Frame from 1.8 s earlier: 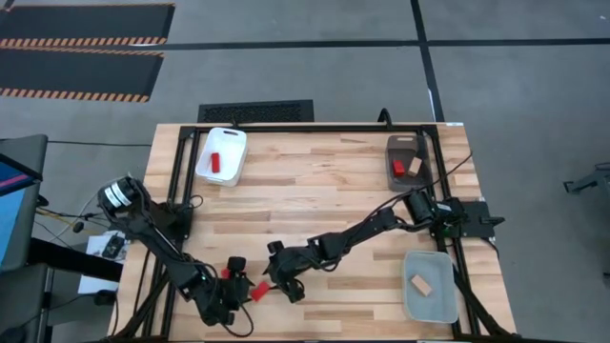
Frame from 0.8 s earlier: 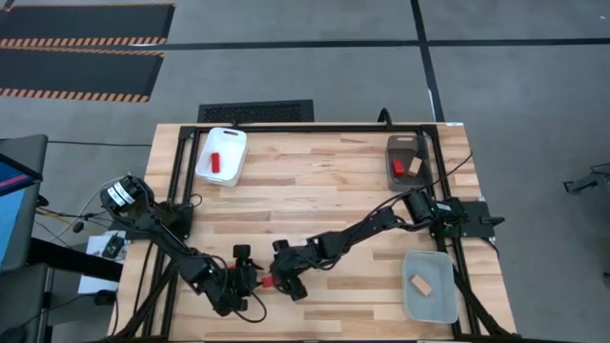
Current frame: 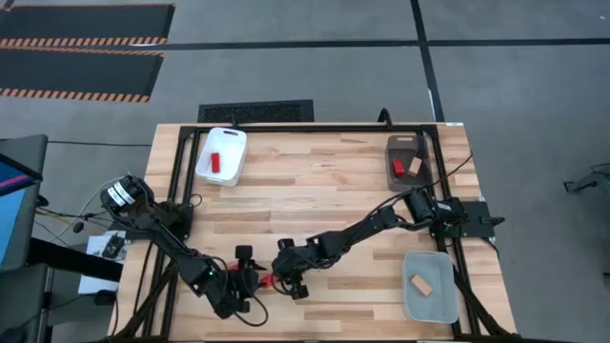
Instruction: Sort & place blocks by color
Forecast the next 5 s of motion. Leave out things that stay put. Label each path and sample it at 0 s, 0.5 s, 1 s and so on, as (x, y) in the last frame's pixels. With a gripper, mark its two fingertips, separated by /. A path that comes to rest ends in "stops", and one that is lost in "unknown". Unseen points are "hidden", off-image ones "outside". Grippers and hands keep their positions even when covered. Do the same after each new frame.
red block: (267, 280) (287, 264) hidden hidden hidden hidden hidden hidden (423, 275) stops
robot's left gripper: (267, 270)/(266, 282) (262, 256)/(263, 267) (260, 253)/(262, 264) (259, 247)/(261, 258) (260, 244)/(262, 254) (260, 242)/(263, 253) (262, 240)/(265, 251) (270, 248)/(271, 259) (270, 256)/(270, 267) (267, 262)/(268, 273) (242, 262)/(244, 273)
robot's right gripper: (277, 278)/(276, 272) (294, 266)/(292, 258) (341, 247)/(341, 239) (403, 258)/(406, 249) (442, 269)/(447, 261) (441, 276)/(446, 270) (429, 274)/(437, 265) (428, 274)/(435, 264) (398, 267)/(403, 256) (350, 250)/(354, 238) (319, 231)/(323, 219)

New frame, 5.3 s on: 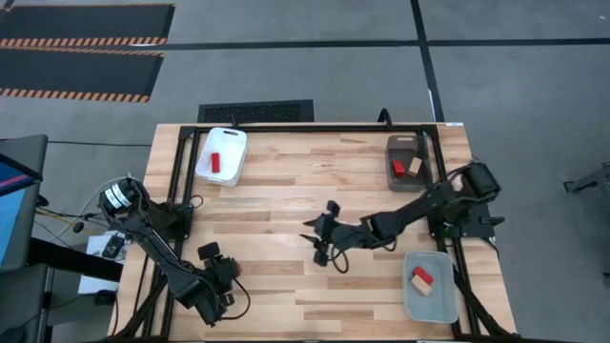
red block: hidden hidden (234, 267) (240, 256) (246, 244) hidden hidden (226, 133) (230, 141) hidden (227, 150)
robot's left gripper: (229, 264)/(232, 275) (227, 264)/(230, 275) (229, 266)/(231, 272) (235, 261)/(236, 268) (243, 244)/(245, 251) (244, 201)/(247, 208) (224, 143)/(230, 148) (221, 138)/(227, 142) (222, 145)/(228, 150) (225, 141)/(235, 150) (251, 158)/(256, 171)
robot's right gripper: (300, 234)/(304, 223) (279, 245)/(281, 234) (279, 237)/(282, 226) (280, 238)/(282, 228) (281, 237)/(283, 227) (282, 236)/(284, 227) (282, 235)/(284, 227) (287, 237)/(289, 229) (284, 245)/(285, 237) (284, 240)/(286, 233) (280, 226)/(281, 218)

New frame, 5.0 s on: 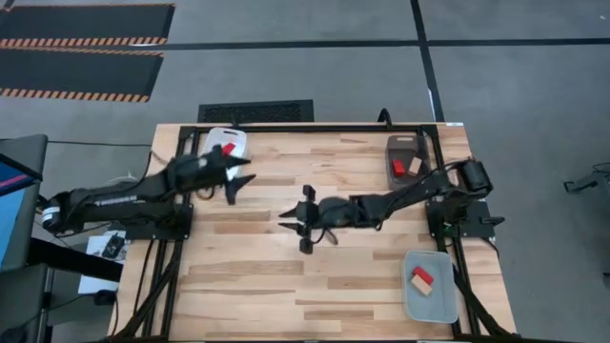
robot's left gripper: (251, 161)/(255, 174) (243, 176)/(245, 192) (240, 184)/(241, 191) (241, 188)/(241, 188) (242, 188)/(242, 188) (242, 189)/(242, 189) (245, 198)/(245, 198) (245, 202)/(245, 202) stops
robot's right gripper: (279, 226)/(280, 217) (290, 216)/(290, 210) (324, 208)/(324, 205) (345, 190)/(345, 189) (368, 194)/(368, 194) (379, 199)/(379, 199) (378, 206)/(378, 204) stops

